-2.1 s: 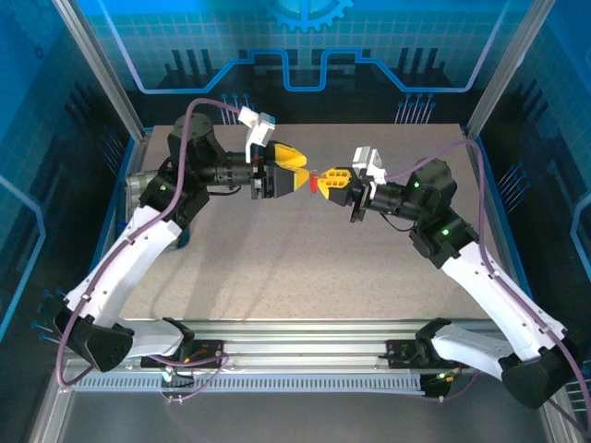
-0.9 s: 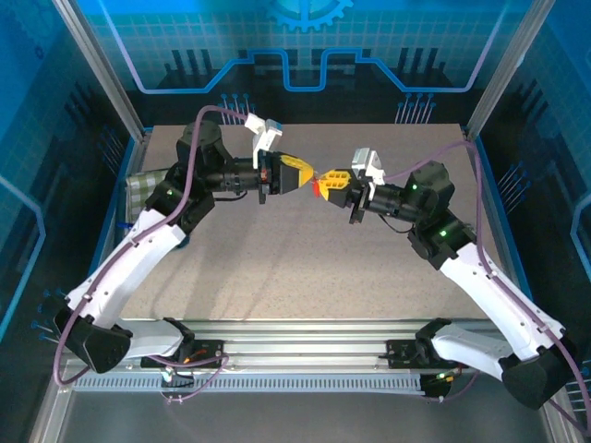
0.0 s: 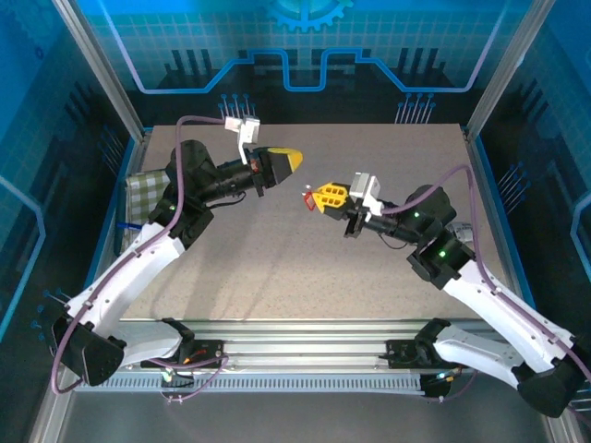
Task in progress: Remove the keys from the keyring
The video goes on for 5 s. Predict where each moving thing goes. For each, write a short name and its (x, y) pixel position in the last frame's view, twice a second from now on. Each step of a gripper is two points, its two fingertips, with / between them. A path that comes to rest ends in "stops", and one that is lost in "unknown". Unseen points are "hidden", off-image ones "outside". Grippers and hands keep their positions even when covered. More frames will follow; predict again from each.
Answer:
robot's left gripper: (301, 155)/(301, 155) (289, 153)/(295, 160) (293, 173)/(297, 185) (303, 176)/(305, 185) (307, 183)/(307, 184) (310, 179)/(310, 179) (310, 175)/(310, 175) (307, 170)/(308, 173) (295, 166)/(298, 173) (305, 181)/(306, 187) (309, 190)/(309, 193)

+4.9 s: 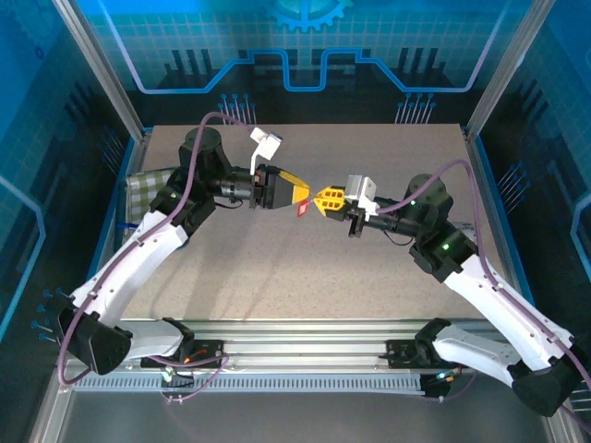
keyring with red tag: (303, 206) (307, 198) (305, 189) (292, 194) (281, 214) (278, 225) stops
small metal key: (315, 197) (316, 195) (311, 203) hidden hidden hidden hidden hidden hidden (332, 222) (332, 222)
robot's left gripper: (308, 190)/(308, 192) (310, 187)/(310, 187) (310, 173)/(310, 173) (294, 174)/(294, 174) (280, 210)/(280, 210) (266, 224)/(274, 223) (248, 207)/(269, 204) (241, 217)/(263, 213) (235, 216)/(265, 211) (187, 197)/(223, 194) (185, 217)/(217, 215)
robot's right gripper: (317, 198)/(317, 198) (319, 191)/(319, 191) (310, 206)/(310, 206) (322, 191)/(322, 191) (327, 212)/(327, 212) (328, 219)/(328, 219) (334, 207)/(334, 207) (333, 218)/(333, 218) (347, 216)/(362, 220) (378, 190)/(411, 190) (387, 207)/(420, 205)

